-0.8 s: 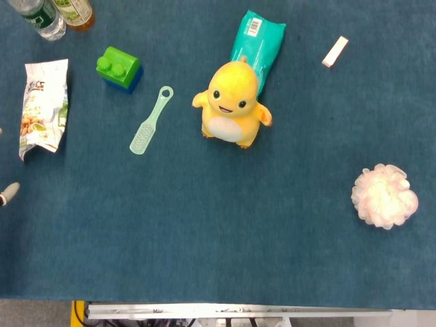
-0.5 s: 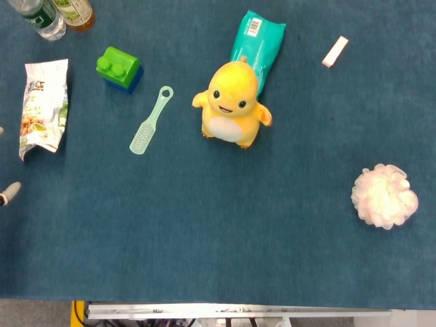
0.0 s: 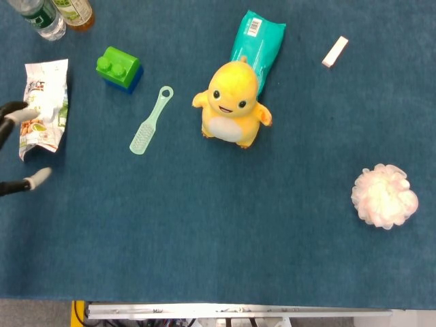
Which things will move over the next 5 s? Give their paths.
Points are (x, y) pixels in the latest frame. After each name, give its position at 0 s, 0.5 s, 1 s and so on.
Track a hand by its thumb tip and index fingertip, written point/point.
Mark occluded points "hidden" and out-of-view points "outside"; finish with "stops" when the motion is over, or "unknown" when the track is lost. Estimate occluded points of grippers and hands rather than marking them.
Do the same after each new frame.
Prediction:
five-fingered robot hand: (50, 170)/(38, 112) (127, 157)/(131, 84) (186, 147)/(198, 71) (227, 134)/(241, 62) (246, 128)/(261, 61) (230, 136)/(243, 69) (236, 128)/(249, 59) (256, 134)/(270, 67) (239, 129)/(251, 61) (268, 131)/(283, 63) (255, 128)/(268, 59)

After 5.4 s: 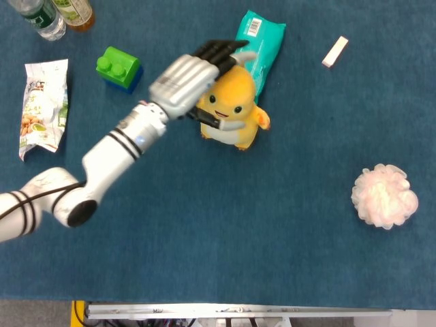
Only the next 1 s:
five-fingered robot hand: (244, 125)/(256, 55) (148, 114)/(149, 37) (53, 140)/(26, 67)

